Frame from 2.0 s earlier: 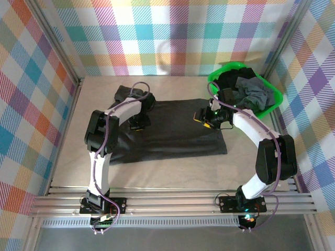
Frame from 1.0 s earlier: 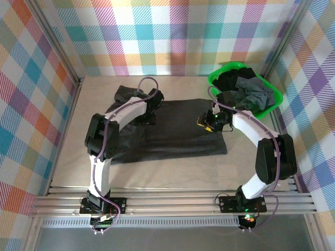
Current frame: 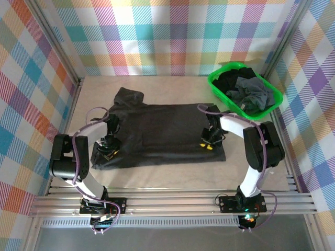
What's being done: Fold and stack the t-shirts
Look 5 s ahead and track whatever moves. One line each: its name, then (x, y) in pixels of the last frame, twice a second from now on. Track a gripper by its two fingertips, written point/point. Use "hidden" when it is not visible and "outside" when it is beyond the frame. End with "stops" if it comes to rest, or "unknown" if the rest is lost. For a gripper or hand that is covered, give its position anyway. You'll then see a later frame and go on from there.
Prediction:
dark gray t-shirt: (156, 133) (153, 140) (152, 142) (152, 142) (152, 142) (152, 142) (152, 142) (152, 142) (151, 143) (151, 152) (152, 156)
robot's left gripper: (110, 157)/(113, 155) (97, 156)/(102, 151) (111, 98)/(117, 93) (115, 93)/(122, 88) (119, 95)/(124, 92) (124, 97)/(124, 97) (125, 89)/(125, 89) (125, 88)/(125, 88) (117, 97)/(118, 97) (90, 132)/(90, 132) (89, 163)/(89, 162)
robot's right gripper: (203, 146)/(207, 148) (200, 158)/(207, 161) (195, 107)/(203, 111) (195, 110)/(203, 114) (196, 110)/(203, 113) (201, 111)/(208, 115) (208, 112)/(215, 115) (211, 115)/(214, 116) (212, 115)/(212, 115) (216, 124)/(216, 124) (217, 144)/(217, 144)

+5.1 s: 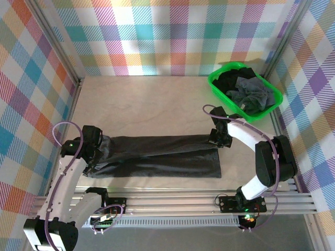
dark gray t-shirt: (152, 156) (152, 156) (152, 157) (152, 157) (153, 156) (156, 153) (158, 150) (155, 148) (152, 141) stops
robot's left gripper: (89, 163)/(89, 163) (91, 162)/(91, 162) (92, 159)/(93, 159) (94, 155)/(98, 151) (89, 140)/(95, 134) (96, 136)/(100, 132) (99, 138)/(99, 137) (90, 136)/(91, 135) (85, 130)/(89, 122) (115, 139)/(118, 135) (122, 143)/(124, 141)
robot's right gripper: (217, 144)/(217, 144) (218, 148)/(222, 150) (213, 145)/(218, 147) (217, 151)/(219, 152) (202, 143)/(205, 144) (206, 130)/(208, 132) (206, 130)/(209, 132) (207, 129)/(208, 130) (204, 116)/(208, 118) (196, 120)/(203, 122) (189, 119)/(196, 122)

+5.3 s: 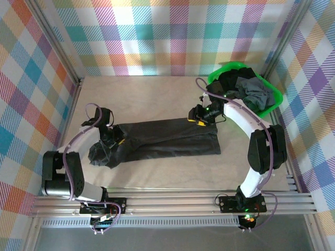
dark gray t-shirt: (152, 141) (152, 142) (152, 142) (152, 142) (152, 142) (152, 141) (152, 140) (153, 140) (155, 139) (159, 136) (164, 133)
robot's left gripper: (123, 140)/(123, 140) (136, 156)/(136, 156) (130, 157)/(135, 153) (102, 158)/(106, 153) (104, 153)/(106, 150) (98, 144)/(98, 144) (94, 136)/(94, 136) (93, 135)/(93, 135) (84, 132)/(89, 129) (114, 148)/(116, 145) (126, 118)/(127, 116)
robot's right gripper: (189, 119)/(196, 122) (190, 120)/(196, 123) (191, 125)/(198, 128) (200, 133)/(205, 135) (200, 133)/(205, 136) (201, 134)/(207, 137) (202, 135)/(207, 137) (202, 135)/(207, 137) (202, 131)/(208, 133) (199, 122)/(204, 123) (205, 144)/(209, 145)

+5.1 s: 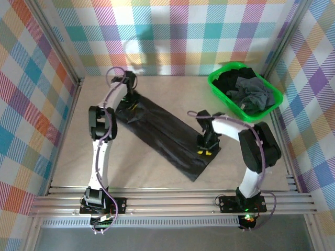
dark gray t-shirt: (164, 133) (167, 128) (167, 127) (167, 127) (167, 127) (167, 127) (167, 127) (167, 131) (167, 123) (167, 115) (167, 112)
robot's left gripper: (133, 109)/(134, 107) (165, 91)/(168, 86) (149, 90)/(156, 85) (138, 179)/(146, 173) (149, 175)/(152, 173) (151, 173)/(151, 173) (150, 174)/(150, 173) (148, 177)/(148, 177) (150, 161)/(150, 161) (151, 122)/(151, 122) (149, 116)/(154, 110)
robot's right gripper: (201, 153)/(206, 154) (170, 159)/(176, 162) (186, 148)/(195, 153) (191, 168)/(199, 171) (191, 168)/(198, 171) (185, 165)/(192, 168) (189, 168)/(194, 170) (190, 178)/(190, 178) (185, 156)/(185, 156) (183, 122)/(183, 122) (181, 113)/(187, 118)

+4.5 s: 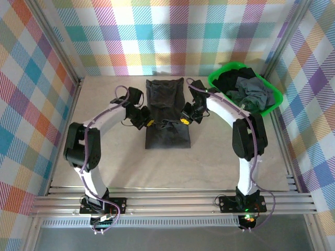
dark gray t-shirt: (167, 115) (167, 112) (167, 112) (167, 112) (166, 99) (166, 128) (164, 131) (165, 120) (165, 118) (165, 118) (162, 115)
robot's left gripper: (151, 122)/(151, 122) (149, 116)/(154, 110) (143, 145)/(148, 137) (150, 141)/(151, 140) (148, 113)/(148, 113) (146, 159)/(146, 159) (143, 148)/(143, 147) (145, 102)/(149, 96) (143, 131)/(149, 120) (160, 138)/(165, 127) (179, 140)/(184, 128)
robot's right gripper: (183, 122)/(183, 122) (181, 113)/(187, 118) (186, 133)/(194, 139) (185, 140)/(188, 142) (184, 115)/(184, 116) (187, 158)/(188, 158) (185, 142)/(185, 142) (178, 92)/(183, 98) (184, 109)/(191, 114) (191, 129)/(198, 134) (195, 124)/(202, 130)

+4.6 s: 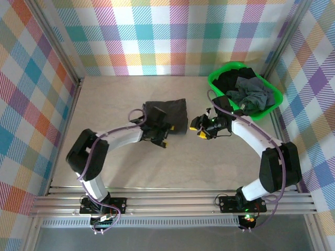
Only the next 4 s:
dark gray t-shirt: (165, 118) (161, 115) (151, 109) (118, 95) (108, 90) stops
robot's left gripper: (167, 142)/(172, 130) (177, 142)/(182, 131) (164, 123)/(164, 123) (126, 107)/(127, 106) (116, 106)/(120, 97) (98, 110)/(107, 93) (79, 142)/(96, 130) (95, 138)/(112, 131) (102, 129)/(119, 126)
robot's right gripper: (191, 128)/(198, 133) (197, 124)/(204, 129) (199, 126)/(205, 131) (198, 127)/(204, 132) (196, 120)/(202, 125) (196, 95)/(205, 105) (222, 118)/(241, 124) (226, 126)/(244, 129) (221, 124)/(239, 124)

